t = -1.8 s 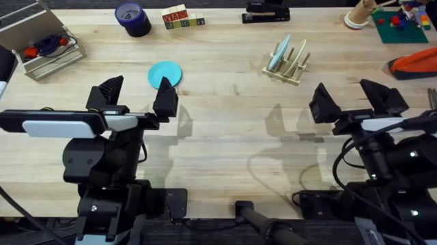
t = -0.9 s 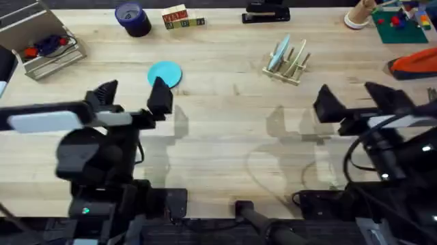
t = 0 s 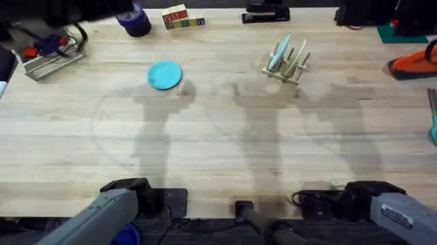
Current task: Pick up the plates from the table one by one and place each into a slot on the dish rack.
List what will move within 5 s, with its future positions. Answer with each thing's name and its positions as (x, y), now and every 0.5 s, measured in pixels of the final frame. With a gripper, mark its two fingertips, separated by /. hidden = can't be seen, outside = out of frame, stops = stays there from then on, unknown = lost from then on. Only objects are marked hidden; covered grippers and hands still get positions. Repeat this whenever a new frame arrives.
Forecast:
robot's left gripper: (103, 4)/outside (103, 3)/outside (104, 4)/outside (108, 11)/(115, 9) (119, 20)/(119, 20) (130, 26)/(130, 26) (135, 44)/(135, 44) (144, 61)/(144, 61) (147, 68)/(147, 68) (150, 66)/(150, 66) (154, 74)/(154, 74)
robot's right gripper: (341, 15)/(385, 15) (342, 6)/(384, 8) stops

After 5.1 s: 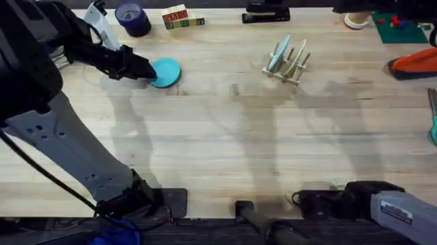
robot's right gripper: (340, 7)/(381, 9) (340, 6)/(381, 8) (340, 5)/(381, 8) outside/(375, 12) (261, 8)/(295, 12) (213, 33)/(245, 30) (190, 44)/(220, 38) (187, 54)/(215, 51) (179, 61)/(205, 62) (176, 66)/(200, 70) (170, 65)/(194, 70)

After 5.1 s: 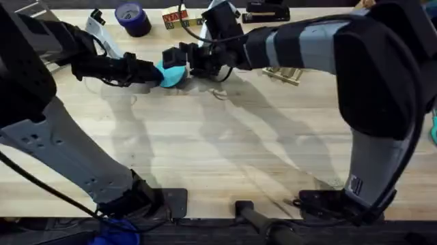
teal plate: (169, 71) (169, 71) (169, 71) (169, 71) (168, 71) (169, 68) (171, 64) (174, 59) (185, 38) (216, 12) (251, 0)
robot's left gripper: (161, 76)/(161, 76) (161, 76)/(161, 76) (161, 76)/(161, 76) (161, 76)/(161, 76) (160, 76)/(160, 76) (160, 75)/(160, 75) (149, 74)/(149, 74) (124, 46)/(124, 46) (105, 33)/(105, 33) (102, 33)/(104, 32) (93, 35)/(113, 30)
robot's right gripper: (167, 66)/(191, 71) (161, 66)/(183, 72) (163, 68)/(180, 73) (172, 71)/(178, 73) (176, 72)/(176, 72) (175, 71)/(175, 71) (177, 69)/(177, 69) (181, 59)/(181, 59) (192, 41)/(192, 41) outside outside

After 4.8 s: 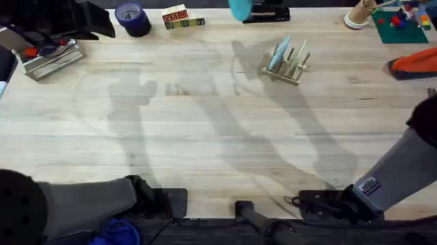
teal plate: (240, 0) (266, 0) (292, 0) (301, 7) (317, 23) (329, 29) (336, 27) (339, 26) (340, 28) (330, 35) (327, 39)
robot's left gripper: (96, 34)/(109, 31) (89, 36)/(116, 30) (86, 38)/(120, 30) stops
robot's right gripper: outside outside outside outside (336, 14)/(336, 14) (346, 18)/(346, 18) (354, 17)/(354, 17) (357, 15)/(357, 15) (356, 15)/(356, 15) (343, 24)/(343, 24) (340, 29)/(340, 29)

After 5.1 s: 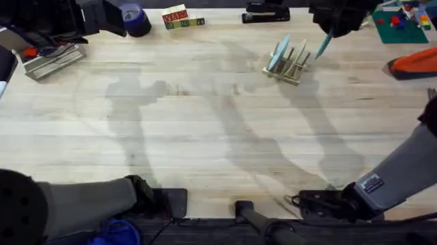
teal plate: (326, 40) (326, 42) (321, 45) (316, 48) (313, 50) (309, 53) (307, 57) (306, 61) (305, 62) stops
robot's right gripper: (337, 30)/(337, 30) (336, 31)/(336, 31) (337, 33)/(337, 33) (333, 36)/(333, 36) (322, 39)/(322, 39) (317, 46)/(317, 46) (317, 48)/(317, 48) (314, 56)/(314, 56) (313, 58)/(313, 58) stops

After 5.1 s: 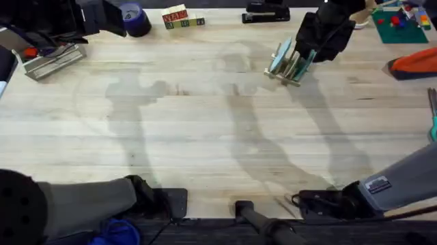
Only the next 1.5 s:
robot's right gripper: (310, 57)/(315, 58) (318, 48)/(323, 50) (333, 31)/(340, 34) (319, 21)/(362, 32)

